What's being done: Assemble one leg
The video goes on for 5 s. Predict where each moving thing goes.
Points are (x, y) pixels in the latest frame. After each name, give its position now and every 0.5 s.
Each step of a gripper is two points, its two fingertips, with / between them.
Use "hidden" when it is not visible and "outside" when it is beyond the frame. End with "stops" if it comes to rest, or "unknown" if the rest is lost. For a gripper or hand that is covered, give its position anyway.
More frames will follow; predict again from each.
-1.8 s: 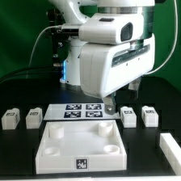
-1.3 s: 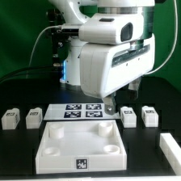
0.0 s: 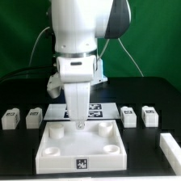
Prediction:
white square tabletop: (81, 147) (81, 147) (81, 147) (81, 148) (91, 151) (122, 157) (130, 160) stops
gripper: (80, 127)/(79, 114) (78, 131)/(78, 120) (78, 126)/(78, 124) (78, 126)/(78, 124) (88, 130)/(88, 129) (114, 133)/(113, 131) (118, 136)/(118, 134) (119, 140)/(117, 131) (120, 143)/(116, 128) (119, 143)/(117, 128) (139, 123)/(153, 112)

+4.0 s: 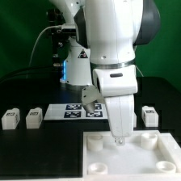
gripper: (120, 143)/(116, 128) (119, 143)/(117, 128) (139, 123)/(153, 112) (140, 120)/(165, 112) (146, 116)/(174, 110) (144, 114)/(172, 109) (144, 114)/(171, 110) (142, 116)/(168, 112) (141, 119)/(166, 115) (147, 118)/(161, 115) (149, 117)/(160, 116)

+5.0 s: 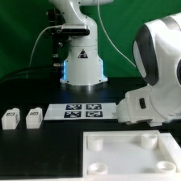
white table leg with tags: (152, 116) (151, 104) (149, 93) (144, 84) (139, 76) (141, 78) (154, 99) (165, 124) (167, 133) (167, 140) (166, 147)
gripper: (149, 117)/(160, 116) (148, 112)/(160, 110) (143, 84)/(156, 81) (138, 81)/(152, 78) (130, 59)/(148, 56) (125, 60)/(143, 59) (147, 85)/(165, 83) (154, 110)/(172, 107) (155, 124)/(173, 121) (157, 134)/(174, 130) (156, 134)/(173, 131)

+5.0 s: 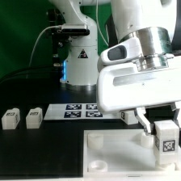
white table leg with tags: (166, 147) (166, 147) (167, 147) (167, 147) (167, 147) (167, 147) (166, 146) (163, 146) (162, 148) (167, 148) (172, 148)
gripper: (156, 134)/(173, 131) (153, 135)/(175, 132) (145, 137)/outside (145, 137)/outside (153, 136)/outside (144, 140)/outside (147, 140)/(178, 135) (153, 138)/(171, 138) (151, 137)/(160, 143) (157, 135)/(163, 143) (157, 128)/outside

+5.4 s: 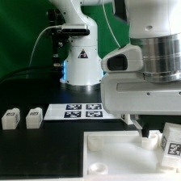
white table leg with tags: (172, 148) (169, 148) (166, 148) (167, 149) (168, 149) (168, 150) (168, 150) (167, 150) (166, 150) (166, 151) (168, 151)
gripper: (150, 135)/outside (154, 141)/outside (163, 138)/(178, 143) (168, 137)/(172, 146) (164, 133)/(176, 152) (154, 134)/outside (149, 144)/outside (163, 143)/(179, 146) (164, 143)/(172, 151) (164, 142)/(175, 151) (152, 141)/outside

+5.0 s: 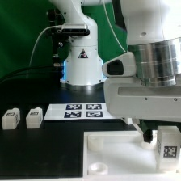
gripper: (152, 141)/outside (147, 147)/outside (157, 145)/(176, 147) (158, 141)/(167, 149) (160, 139)/(167, 153) (150, 138)/outside (150, 144)/outside (159, 143)/(178, 146) (166, 142)/(172, 151) (170, 140)/(169, 150) (164, 137)/(177, 155)

